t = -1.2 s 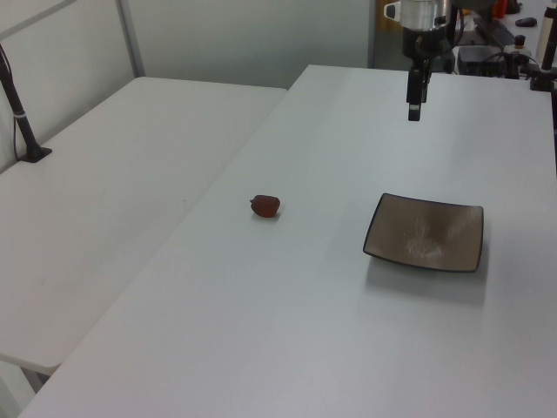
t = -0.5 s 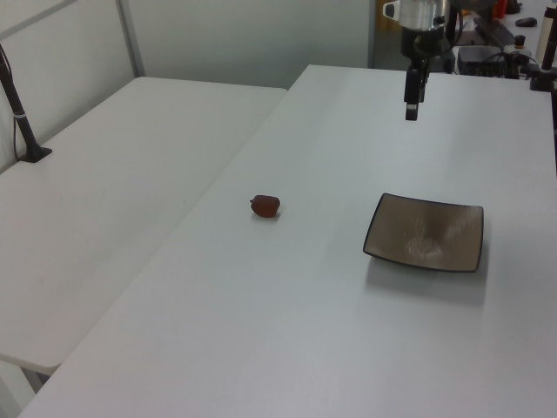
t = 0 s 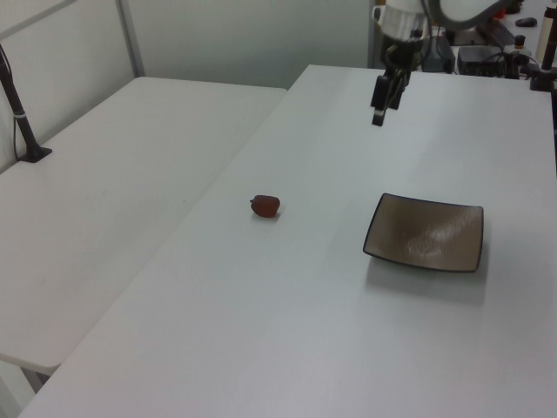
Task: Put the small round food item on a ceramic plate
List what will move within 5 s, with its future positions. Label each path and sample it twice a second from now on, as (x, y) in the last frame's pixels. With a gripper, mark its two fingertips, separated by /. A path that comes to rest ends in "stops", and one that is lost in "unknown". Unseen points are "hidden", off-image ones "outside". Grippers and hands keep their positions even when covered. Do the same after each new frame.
small round red fruit: (265, 206) (265, 206) (265, 206) (265, 206) (265, 206) (267, 198) (293, 181) (344, 162) (407, 173) (446, 225) (449, 236)
gripper: (391, 111)/(376, 126) (352, 141)/(334, 155) (304, 161)/(288, 178) (278, 188)/(263, 208) (269, 200)/(257, 217) (261, 202)/(257, 206) (286, 189)/(283, 193) (344, 169)/(342, 172) (400, 164)/(400, 170) (409, 155)/(414, 176) (429, 141)/(429, 161)

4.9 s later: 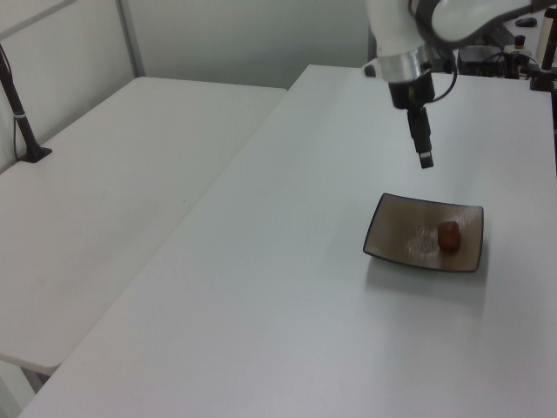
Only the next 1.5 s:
gripper: (424, 149)/(428, 169) (419, 124)/(407, 142) (412, 117)/(399, 134) (408, 115)/(395, 132)

